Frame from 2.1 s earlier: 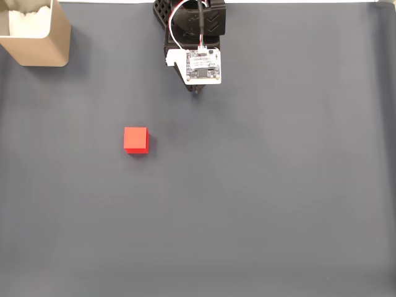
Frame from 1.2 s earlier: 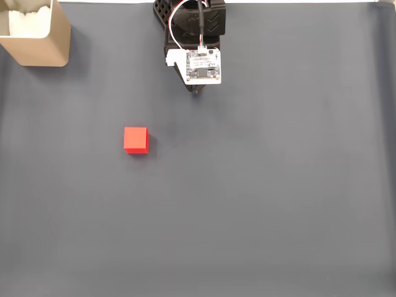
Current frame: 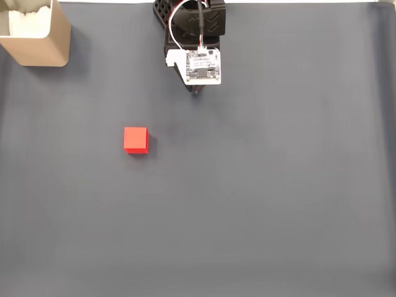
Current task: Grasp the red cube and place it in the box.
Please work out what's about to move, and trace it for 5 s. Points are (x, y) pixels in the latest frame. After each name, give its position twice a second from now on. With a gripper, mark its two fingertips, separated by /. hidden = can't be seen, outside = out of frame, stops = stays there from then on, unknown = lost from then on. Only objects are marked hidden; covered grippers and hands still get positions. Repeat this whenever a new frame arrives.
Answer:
gripper: (199, 87)/(199, 87) (200, 103)/(200, 103) (202, 101)/(202, 101) (196, 91)/(196, 91) (155, 85)/(156, 84) (125, 82)/(126, 80) (120, 88)/(125, 77) (113, 102)/(123, 80) (112, 112)/(126, 85) (109, 124)/(126, 91) (112, 131)/(129, 96)

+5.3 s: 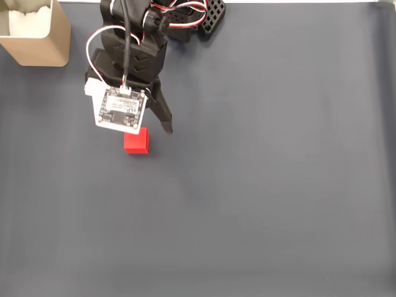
red cube: (136, 140) (136, 140) (136, 140) (136, 140) (136, 140) (136, 140) hidden hidden hidden hidden (97, 88)
gripper: (121, 133)/(137, 96) (120, 142)/(137, 104) (123, 147)/(139, 108) (128, 151)/(144, 111) (129, 151)/(145, 111) (129, 153)/(145, 112) (129, 157)/(140, 128) (130, 159)/(136, 142) (132, 154)/(137, 139) (118, 140)/(127, 125) (66, 107)/(82, 97)

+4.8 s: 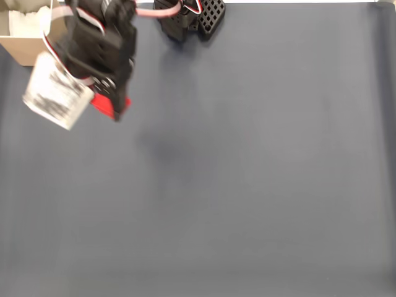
red cube: (111, 101) (77, 70) (52, 41) (39, 22) (27, 14) (17, 7) (13, 3) (12, 2) (12, 3) (11, 3) (30, 26)
gripper: (89, 121)/(102, 108) (38, 82)/(58, 76) (1, 47)/(24, 45) outside/(6, 25) outside outside outside outside outside outside outside/(10, 24)

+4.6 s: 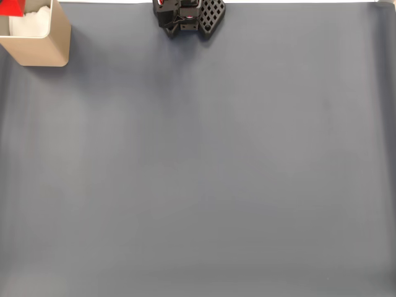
red cube: (11, 3) (35, 32) (37, 33) (37, 33) (37, 33) (37, 33) (37, 33) (37, 33) hidden hidden hidden
gripper: outside outside/(15, 24) outside/(23, 27) outside/(21, 29) outside/(35, 24) outside outside outside outside (52, 103)/(52, 103) (153, 125)/(153, 125)

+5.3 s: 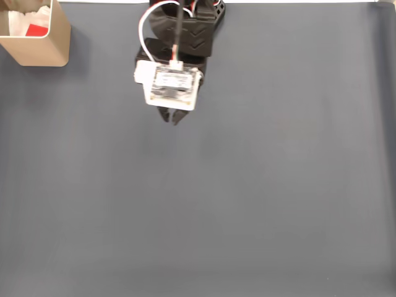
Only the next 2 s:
gripper: (180, 123)/(180, 123) (204, 112)/(204, 112) (208, 110)/(208, 110) (206, 101)/(206, 101) (199, 92)/(199, 92)

